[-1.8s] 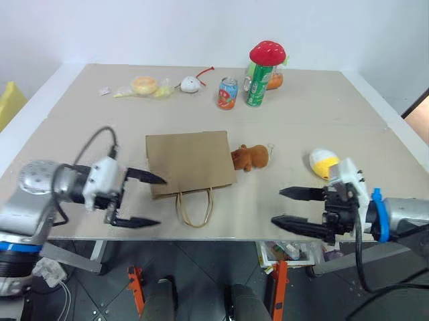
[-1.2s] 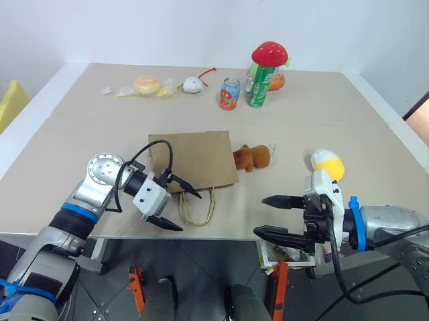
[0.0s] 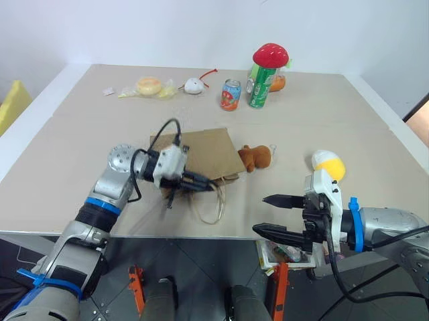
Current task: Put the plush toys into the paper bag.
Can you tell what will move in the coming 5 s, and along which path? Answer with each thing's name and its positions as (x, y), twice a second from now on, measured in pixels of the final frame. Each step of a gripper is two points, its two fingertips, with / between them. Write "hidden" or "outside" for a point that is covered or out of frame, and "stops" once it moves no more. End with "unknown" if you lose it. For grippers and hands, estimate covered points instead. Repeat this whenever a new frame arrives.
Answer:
brown paper bag: (196, 162) (198, 160) (198, 154) (198, 152) (198, 151) (194, 159) (193, 157) (194, 158) stops
yellow and white plush toy: (328, 165) (328, 165) (328, 165) (328, 165) (328, 165) (328, 165) hidden (328, 165) (330, 165) (332, 165) (276, 145)
left gripper: (218, 184)/(216, 189) (221, 152)/(220, 155) (222, 128)/(222, 131) (218, 105)/(218, 107) (213, 81)/(214, 83) (220, 101)/(221, 103) (217, 117)/(218, 120) stops
right gripper: (262, 199)/(252, 228) (253, 180)/(249, 192) (231, 171)/(229, 174) (217, 170)/(215, 173) (205, 171)/(204, 175) (206, 170)/(205, 173) (247, 150)/(245, 153) (310, 150)/(304, 153) (327, 153)/(321, 159) (332, 154)/(326, 167) (273, 141)/(267, 149)

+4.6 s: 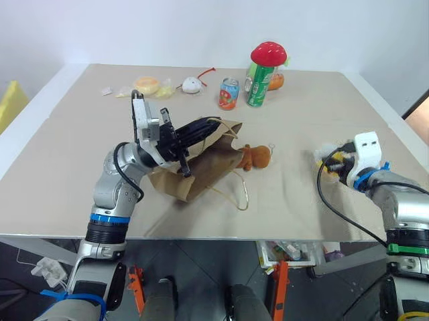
yellow and white plush toy: (331, 160) (264, 149) (208, 171) (203, 166) (217, 168) (206, 165) (203, 161) (200, 157) stops
left gripper: (221, 119)/(221, 122) (219, 116)/(220, 119) (220, 113)/(221, 116) (219, 112)/(220, 115) stops
right gripper: (330, 151)/(322, 161) (263, 144)/(257, 154) (210, 162)/(204, 175) (204, 159)/(195, 171) (219, 158)/(210, 177) (212, 155)/(202, 173) (230, 152)/(219, 168) (247, 148)/(236, 162) (259, 148)/(248, 158) (257, 153)/(253, 159) (249, 153)/(245, 158)

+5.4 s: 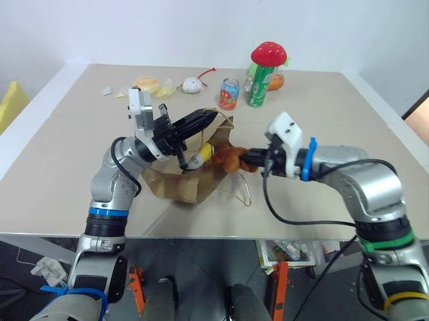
brown paper bag: (190, 162) (186, 159) (190, 157) (192, 159) (191, 159) (191, 156) (190, 153) (191, 149) (199, 149) (207, 149) (210, 149)
yellow and white plush toy: (198, 155) (197, 152) (198, 153) (198, 153) (198, 153) hidden hidden (212, 142) (217, 145) (222, 147) (223, 147)
brown capybara plush toy: (235, 159) (204, 157) (204, 160) (201, 164) (201, 164) (201, 158) (201, 152) (198, 148) (201, 152) (203, 156) (203, 157)
left gripper: (217, 110)/(218, 112) (217, 110)/(217, 113) (217, 110)/(217, 112) (217, 110)/(218, 112) (217, 108)/(217, 111) (205, 91)/(206, 93) (194, 73)/(196, 75) (184, 62)/(186, 63) (190, 76)/(192, 77) (196, 89)/(198, 91) (175, 115)/(178, 122)
right gripper: (242, 152)/(239, 158) (203, 149)/(198, 155) (214, 143)/(205, 158) (248, 139)/(233, 154) (243, 175)/(229, 191) (242, 158)/(232, 169) (241, 141)/(236, 147) (240, 126)/(239, 129) (240, 122)/(239, 125) (241, 118)/(239, 121) (264, 122)/(260, 125)

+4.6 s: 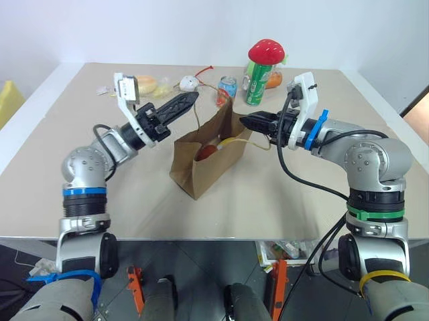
brown paper bag: (209, 149) (210, 149) (210, 150) (210, 150) (210, 150) (212, 150) (213, 151) (214, 152) (215, 152) (220, 154) (221, 176)
left gripper: (197, 92)/(199, 94) (172, 124)/(175, 131) (156, 165)/(160, 177) (155, 153)/(162, 172) (164, 152)/(172, 177) (169, 139)/(182, 161) (190, 151)/(200, 173) (193, 153)/(203, 170) (198, 160)/(202, 162) (194, 156)/(196, 158) (184, 169)/(186, 172)
right gripper: (241, 118)/(239, 120) (271, 123)/(267, 127) (308, 131)/(301, 138) (267, 161)/(263, 165) (233, 175)/(231, 178) (217, 163)/(215, 165) (209, 157)/(208, 159) (208, 157)/(207, 159) (208, 156)/(207, 159) (242, 148)/(241, 150) (294, 137)/(292, 140)

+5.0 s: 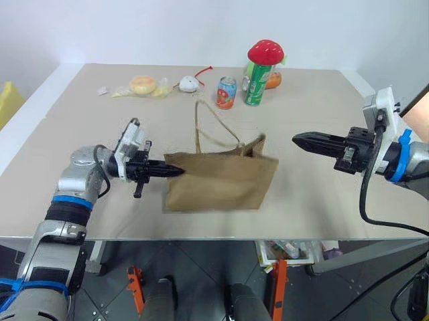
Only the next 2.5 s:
left gripper: (184, 169)/(186, 172) (188, 168)/(190, 170) (188, 168)/(190, 170) (188, 169)/(190, 171) (188, 169)/(190, 171) (185, 156)/(190, 171)
right gripper: (294, 137)/(292, 140) (290, 142)/(288, 145) (290, 141)/(288, 144) (290, 141)/(288, 144) (290, 141)/(288, 144) (282, 144)/(280, 147)

